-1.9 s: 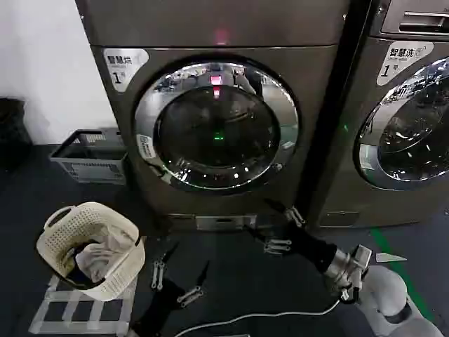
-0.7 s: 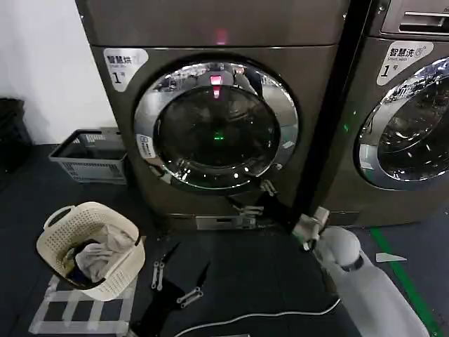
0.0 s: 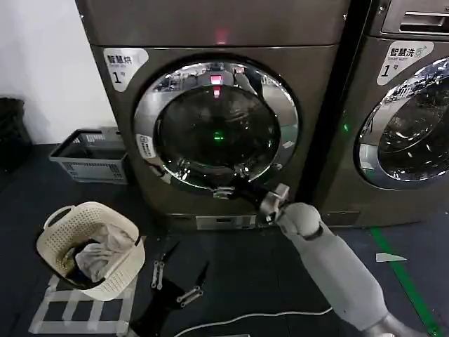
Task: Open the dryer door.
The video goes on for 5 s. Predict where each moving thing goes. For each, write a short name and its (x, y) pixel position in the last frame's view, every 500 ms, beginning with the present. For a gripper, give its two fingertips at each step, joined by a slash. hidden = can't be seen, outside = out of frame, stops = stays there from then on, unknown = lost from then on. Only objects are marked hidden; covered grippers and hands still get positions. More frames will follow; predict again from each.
round glass dryer door: (217, 126) (217, 126) (217, 126) (217, 126) (219, 126) (220, 125) (217, 126) (215, 128) (214, 133) (213, 140) (213, 148)
left gripper: (179, 242)/(208, 261) (179, 241)/(209, 260) (179, 240)/(209, 259) (179, 240)/(209, 259) (179, 241)/(210, 260) (180, 242)/(210, 260) (179, 243)/(210, 261) (176, 242)/(206, 260) (155, 236)/(190, 250) (134, 220)/(171, 235) (119, 199)/(155, 218)
right gripper: (224, 164)/(203, 183) (214, 158)/(192, 178) (204, 154)/(181, 174) (196, 153)/(173, 172) (186, 154)/(164, 172) (177, 154)/(156, 171) (171, 156)/(151, 174) (167, 161)/(146, 184) (163, 171)/(143, 199) (164, 183)/(148, 215) (167, 193)/(156, 230)

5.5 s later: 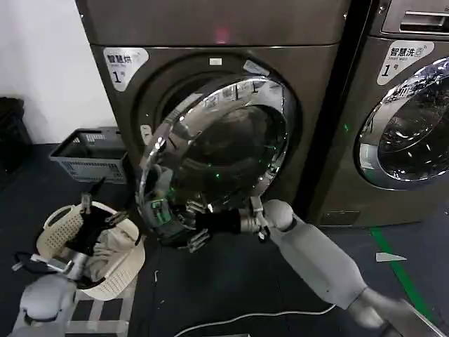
round glass dryer door: (213, 157) (220, 164) (230, 172) (240, 178) (280, 185) (320, 192) (355, 195) (368, 182) (376, 172) stops
left gripper: (105, 178)/(139, 201) (118, 170)/(149, 191) (141, 167)/(166, 188) (180, 178)/(201, 209) (214, 181)/(235, 212) (248, 183)/(270, 214) (280, 184)/(303, 215) (304, 180)/(329, 209) (318, 175)/(344, 204) (296, 177)/(323, 206) (245, 182)/(273, 206)
right gripper: (170, 204)/(165, 246) (185, 222)/(184, 263) (215, 226)/(216, 267) (276, 211)/(271, 246) outside outside outside outside outside outside outside

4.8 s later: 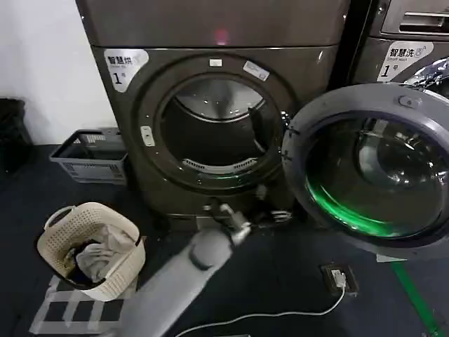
left gripper: (274, 180)/(302, 209) (201, 185)/(229, 202) (149, 180)/(178, 193) (125, 167)/(152, 186) (116, 147)/(133, 173) (121, 148)/(127, 163) (117, 156)/(127, 156) (108, 168)/(127, 164) (98, 183)/(123, 179) (89, 202)/(118, 198) (90, 217)/(120, 213)

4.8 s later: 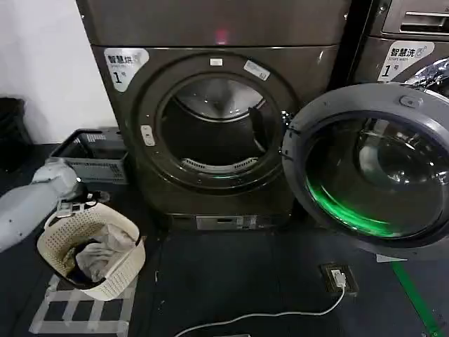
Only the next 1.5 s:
left gripper: (88, 212)/(116, 208) (95, 225)/(124, 220) (98, 227)/(128, 223) (98, 229)/(127, 224)

